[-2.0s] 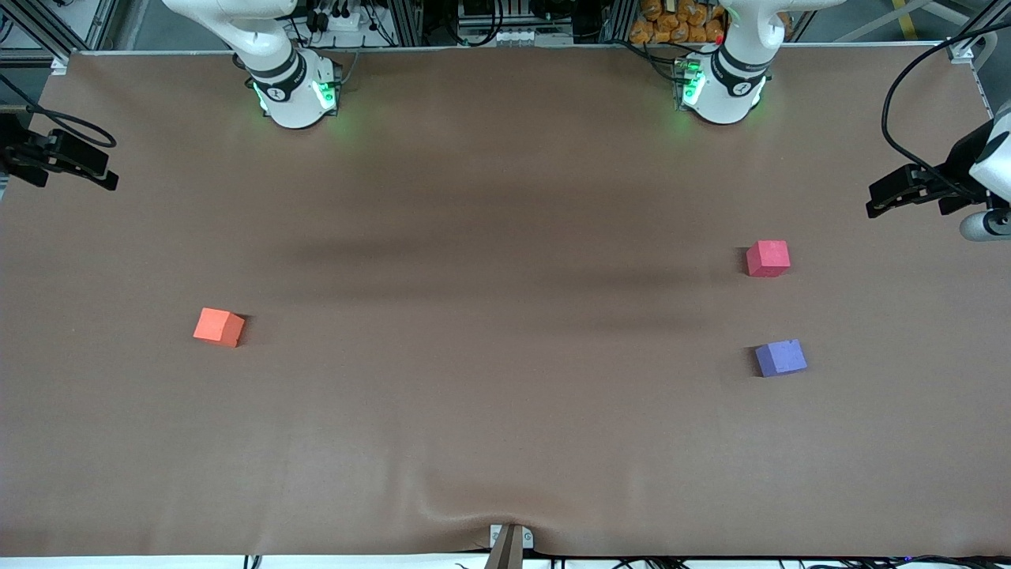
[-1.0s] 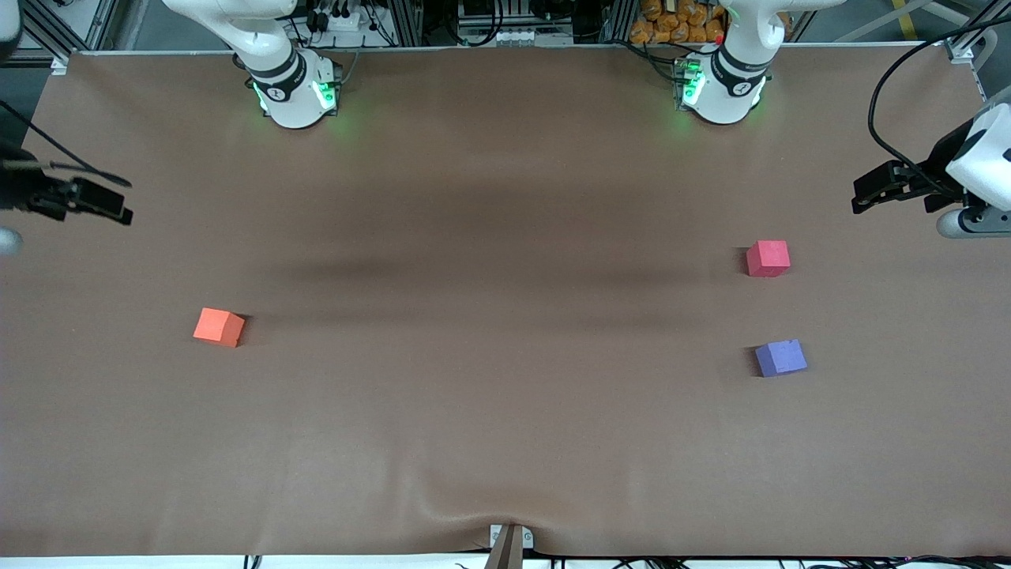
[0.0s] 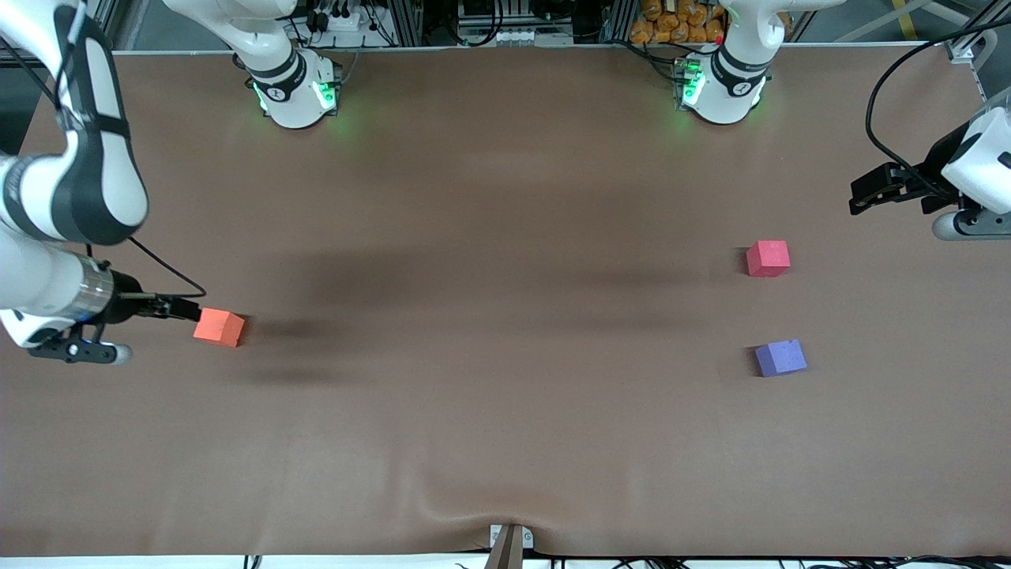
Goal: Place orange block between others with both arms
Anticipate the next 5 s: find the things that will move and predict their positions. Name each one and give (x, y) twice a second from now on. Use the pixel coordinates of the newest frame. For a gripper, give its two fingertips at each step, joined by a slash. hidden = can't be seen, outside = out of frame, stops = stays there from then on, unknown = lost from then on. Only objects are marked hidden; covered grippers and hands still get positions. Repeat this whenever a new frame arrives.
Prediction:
orange block: (220, 327) (220, 327) (219, 328) (218, 329) (217, 331) (224, 336) (317, 330) (411, 316) (486, 305) (524, 304) (526, 307)
robot's left gripper: (854, 209)/(920, 208) (850, 216)/(915, 214) (830, 227)/(895, 227) (805, 234)/(869, 237) (822, 237)/(886, 238) (855, 240)/(921, 237) (867, 240)/(933, 237) (867, 240)/(933, 237) (862, 240)/(928, 237) (851, 241)/(915, 239) (824, 243)/(886, 244)
robot's right gripper: (147, 311)/(196, 316) (161, 322)/(204, 329) (182, 322)/(223, 330) (193, 320)/(231, 327) (206, 323)/(228, 326) (208, 332)/(231, 332) (305, 327)/(328, 323) (394, 309)/(418, 305) (488, 294)/(511, 292) (512, 301)/(535, 300) (503, 299)/(544, 298)

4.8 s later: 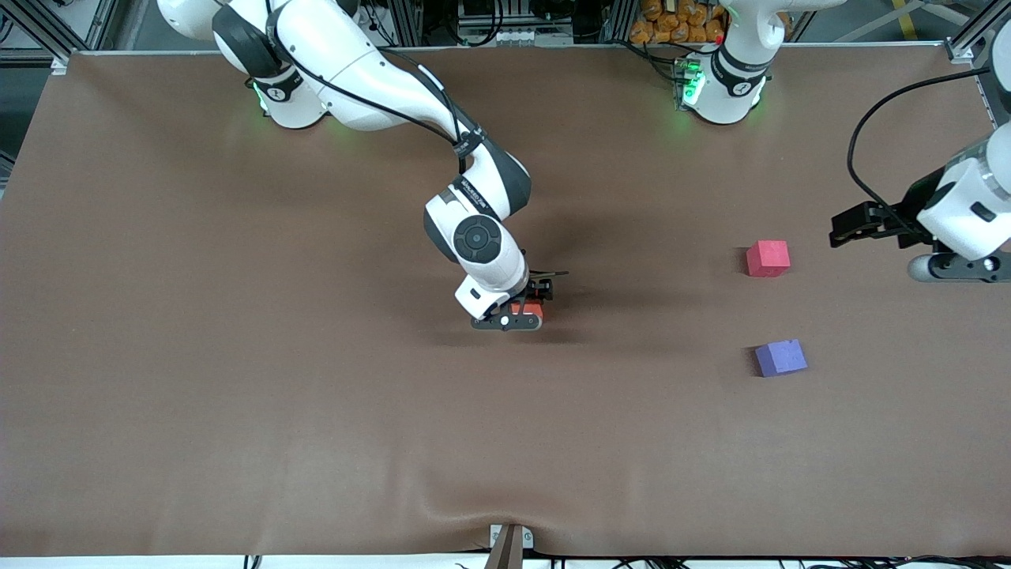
orange block: (526, 307) (526, 307) (526, 307) (526, 307) (526, 307) (526, 307) (526, 307) (526, 307) hidden (702, 314) (747, 310)
robot's left gripper: (835, 242)/(898, 242) (790, 249)/(851, 254) (668, 287)/(725, 293) (544, 311)/(592, 304) (504, 307)/(548, 304) (510, 306)/(552, 304) (507, 304)/(548, 301) (513, 307)/(538, 305) (543, 321)/(568, 317) (699, 314)/(728, 313) (764, 295)/(790, 295)
robot's right gripper: (507, 301)/(539, 300) (506, 301)/(547, 300) (444, 313)/(491, 312) (313, 350)/(358, 347) (234, 359)/(278, 355) (153, 332)/(205, 328) (99, 270)/(157, 265) (66, 239)/(130, 234) (49, 204)/(116, 200) (34, 186)/(97, 191) (36, 186)/(99, 190)

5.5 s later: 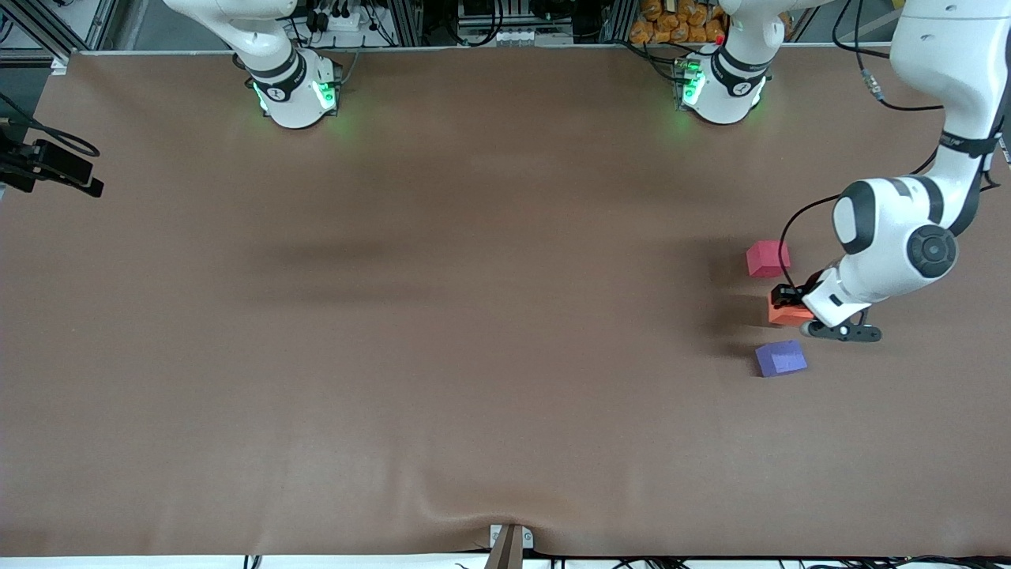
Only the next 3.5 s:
robot's left gripper: (778, 306)/(802, 308) (770, 307)/(793, 310) (766, 312)/(789, 314) (761, 314)/(790, 317) (785, 313)/(830, 317) (860, 265)/(920, 269) (858, 224)/(925, 228) (862, 214)/(927, 216)

